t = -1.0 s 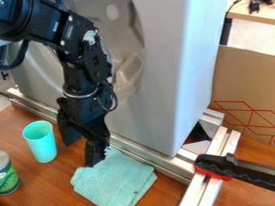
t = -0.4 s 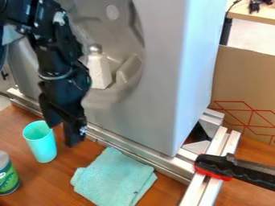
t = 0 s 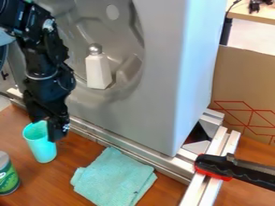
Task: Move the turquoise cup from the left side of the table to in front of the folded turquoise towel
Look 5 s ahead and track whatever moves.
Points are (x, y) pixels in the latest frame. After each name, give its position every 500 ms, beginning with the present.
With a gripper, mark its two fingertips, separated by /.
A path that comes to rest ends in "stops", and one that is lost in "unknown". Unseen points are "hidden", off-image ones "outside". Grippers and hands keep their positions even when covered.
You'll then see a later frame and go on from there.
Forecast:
turquoise cup: (41, 141) (41, 141) (40, 142) (38, 143) (35, 145) hidden hidden hidden hidden hidden hidden
black robot gripper: (36, 122)/(52, 141) (31, 127)/(48, 145) (29, 132)/(44, 148) (31, 136)/(41, 149) (32, 141)/(39, 150) outside outside outside outside outside outside

